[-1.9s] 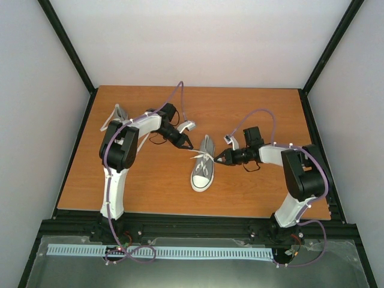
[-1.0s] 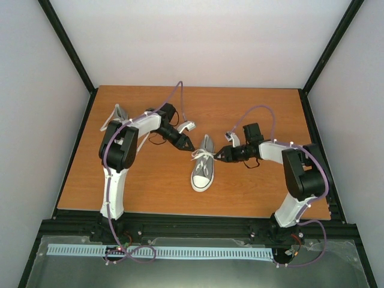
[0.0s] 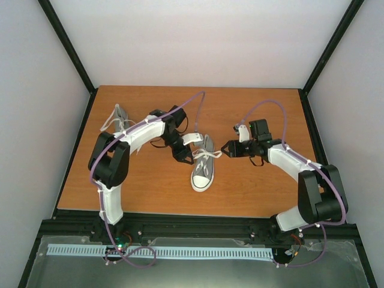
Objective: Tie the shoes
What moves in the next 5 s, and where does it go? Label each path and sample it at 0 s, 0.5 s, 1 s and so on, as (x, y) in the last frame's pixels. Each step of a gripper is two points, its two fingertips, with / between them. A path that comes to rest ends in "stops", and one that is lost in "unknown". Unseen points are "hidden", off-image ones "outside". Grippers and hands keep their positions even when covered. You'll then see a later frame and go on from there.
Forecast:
robot's left gripper: (191, 157)/(193, 164) (195, 156)/(197, 161) (197, 158)/(197, 158) (191, 167)/(191, 167) (188, 156)/(189, 164) (191, 142)/(191, 154) (195, 151)/(194, 155) (192, 143)/(192, 144) (192, 143)/(191, 148) (199, 130)/(198, 139) (208, 154)/(208, 159)
robot's right gripper: (222, 150)/(230, 149) (222, 151)/(230, 150) (222, 151)/(230, 151) (218, 148)/(226, 148) (211, 152)/(218, 153) (211, 153)/(217, 154) (213, 155)/(214, 155) (213, 161)/(213, 161) (214, 165)/(215, 165) (214, 160)/(214, 160) (214, 159)/(214, 159)

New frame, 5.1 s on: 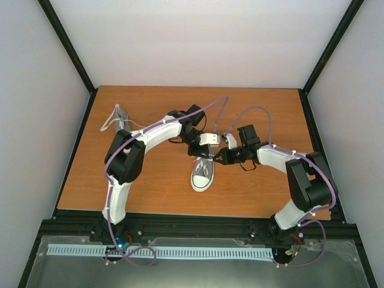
robot's left gripper: (208, 154)/(208, 158) (204, 156)/(204, 157) (204, 154)/(204, 155) (204, 154)/(204, 156) (204, 154)/(204, 156) (204, 154)/(204, 155) (204, 154)/(204, 156) (200, 138)/(200, 147) (193, 143)/(192, 153) (194, 150)/(194, 150) (190, 148)/(190, 148)
robot's right gripper: (214, 159)/(214, 159) (213, 158)/(218, 158) (215, 160)/(221, 156) (208, 162)/(214, 153) (208, 162)/(213, 154) (207, 159)/(210, 154) (210, 155)/(210, 154) (210, 156)/(211, 156) (210, 157)/(210, 157) (211, 158)/(211, 157) (214, 160)/(214, 160)

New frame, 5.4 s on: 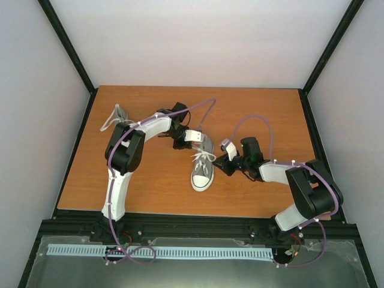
grey sneaker with white laces: (203, 165) (203, 165) (203, 165) (227, 161) (237, 158) (243, 156) stops
grey sneaker with white laces: (123, 130) (123, 130) (123, 130) (123, 130) (123, 130) (123, 133) (131, 149) (169, 161) (181, 165) stops
robot's left gripper: (190, 147)/(190, 148) (182, 134)/(182, 147) (140, 96)/(159, 108) (100, 116)/(124, 117) (107, 127)/(125, 130) (110, 117)/(127, 118) (137, 138)/(138, 138) (184, 146)/(185, 146) (177, 141)/(195, 142) (147, 140)/(160, 149) (144, 143)/(153, 158)
robot's right gripper: (214, 163)/(216, 161) (213, 144)/(223, 138) (197, 142)/(212, 139) (223, 139)/(224, 139) (240, 134)/(249, 132) (241, 127)/(253, 125) (232, 128)/(244, 126) (223, 135)/(235, 133) (217, 137)/(228, 134) (198, 140)/(208, 137) (194, 145)/(203, 142)

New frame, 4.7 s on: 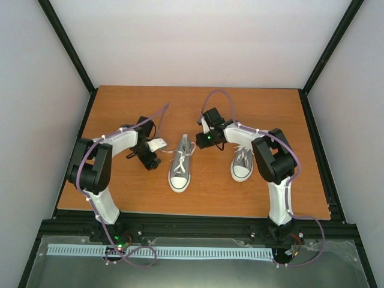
robot's left gripper: (144, 153)/(155, 167) (146, 141)/(152, 157) (145, 133)/(149, 142) (147, 142)/(147, 142) (154, 150)/(155, 152) (172, 172)/(173, 176) (159, 135)/(168, 148) (95, 86)/(115, 81) (124, 141)/(144, 135) (135, 153)/(153, 148) (132, 152)/(147, 147)
robot's right gripper: (197, 144)/(206, 141) (191, 144)/(201, 141) (198, 144)/(199, 144) (207, 133)/(208, 132) (206, 129)/(206, 129) (196, 126)/(197, 125) (206, 136)/(207, 136) (215, 136)/(237, 131) (212, 130)/(226, 128) (206, 144)/(219, 141) (208, 143)/(220, 141)

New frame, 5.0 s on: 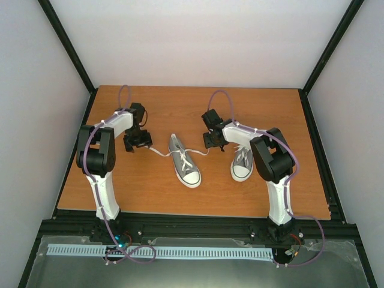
robot's left gripper: (133, 152)/(148, 148) (129, 148)/(148, 140) (136, 148)/(139, 147) (147, 131)/(148, 131) (164, 127)/(165, 127) (172, 135)/(172, 135) (176, 135)/(176, 135) (176, 135)/(176, 135) (177, 138)/(177, 138) (164, 135)/(174, 143) (163, 137)/(168, 145)
robot's right gripper: (208, 143)/(220, 141) (206, 143)/(221, 140) (213, 142)/(214, 142) (206, 133)/(207, 132) (176, 137)/(176, 136) (169, 149)/(172, 146) (187, 140)/(191, 133) (178, 141)/(182, 129) (175, 130)/(176, 129) (185, 131)/(185, 131) (190, 138)/(190, 137)

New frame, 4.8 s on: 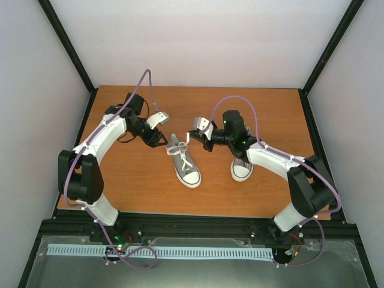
robot's left gripper: (161, 137)/(167, 143) (173, 147)/(177, 157) (174, 147)/(175, 150) (176, 144)/(176, 144) (177, 141)/(177, 141) (177, 138)/(177, 138) (176, 137)/(176, 137) (177, 136)/(177, 137) stops
robot's right gripper: (188, 134)/(188, 134) (191, 140)/(191, 140) (192, 138)/(192, 137) (186, 130)/(186, 129) (183, 139)/(188, 133) (188, 141)/(191, 135) (182, 146)/(184, 142) (177, 139)/(179, 136) (181, 146)/(183, 143) (174, 139)/(175, 136) (174, 136)/(177, 132)

